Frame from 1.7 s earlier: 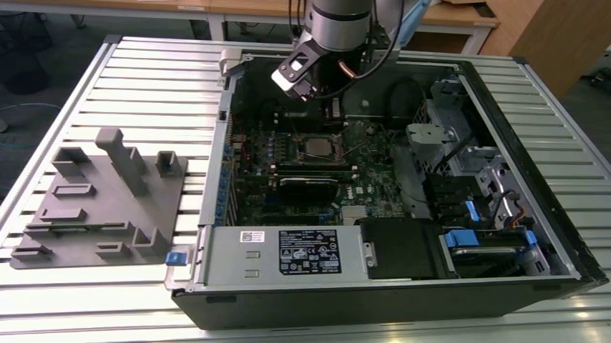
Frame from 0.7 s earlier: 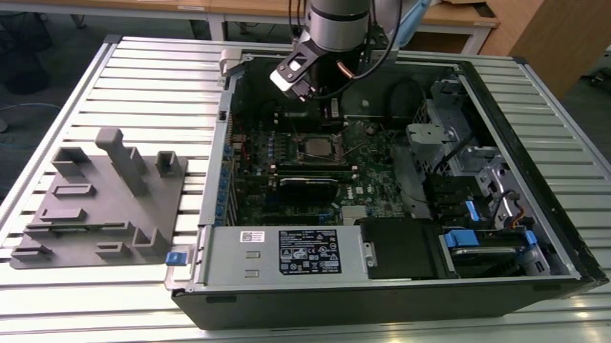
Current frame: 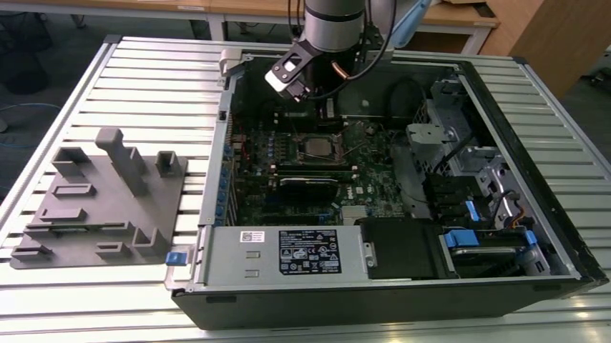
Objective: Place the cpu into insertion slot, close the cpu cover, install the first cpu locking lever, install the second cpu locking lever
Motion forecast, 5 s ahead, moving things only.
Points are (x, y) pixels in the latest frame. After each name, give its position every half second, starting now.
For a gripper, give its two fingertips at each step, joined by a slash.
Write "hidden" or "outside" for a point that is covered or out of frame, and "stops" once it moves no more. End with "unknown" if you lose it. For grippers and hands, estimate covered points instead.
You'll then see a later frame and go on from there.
gripper: (322, 138)/(322, 138) (322, 138)/(322, 138) (321, 138)/(321, 138) (321, 138)/(321, 138) (321, 137)/(321, 137) (321, 134)/(321, 134) (321, 133)/(321, 133) (323, 133)/(323, 133) (330, 133)/(330, 133) (334, 133)/(334, 133) (338, 133)/(338, 133)

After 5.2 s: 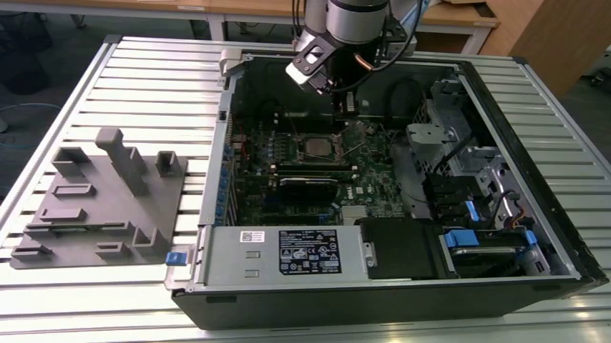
gripper: (338, 133)/(338, 133) (338, 133)/(338, 133) (338, 133)/(338, 133) (339, 133)/(339, 133) (340, 133)/(340, 133) (341, 132)/(341, 132) (342, 128)/(342, 128) (346, 128)/(346, 128) (353, 128)/(353, 128) (358, 128)/(358, 128) (364, 128)/(364, 128)

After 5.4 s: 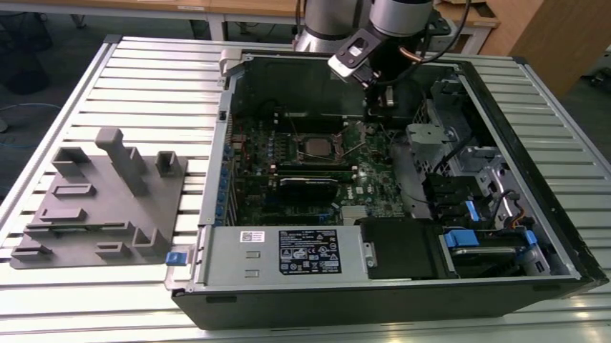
metal CPU socket cover: (351, 138) (351, 138) (351, 138) (351, 138) (351, 138) (351, 138) (350, 138) (348, 137) (340, 135) (329, 141) (319, 147)
gripper: (369, 128)/(369, 128) (374, 128)/(374, 128) (377, 130)/(377, 130) (378, 133)/(378, 133) (377, 137)/(376, 137) (375, 139)/(375, 139) (369, 141)/(369, 141) (361, 142)/(361, 142) (351, 143)/(351, 143) (342, 144)/(342, 144) (336, 144)/(336, 144)

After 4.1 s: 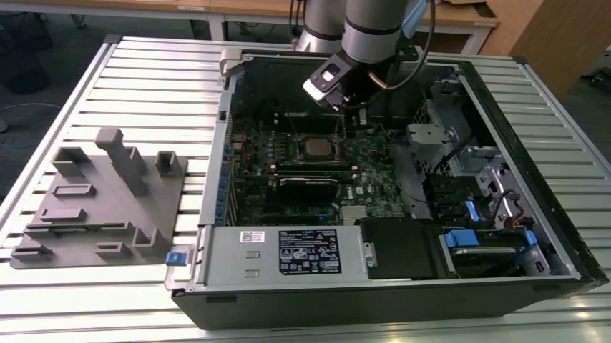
metal CPU socket cover: (339, 134) (326, 142) (319, 147) stops
gripper: (349, 143)/(349, 143) (340, 144)/(340, 144) (336, 144)/(336, 144) (335, 145)/(335, 144) (330, 145)/(330, 145) stops

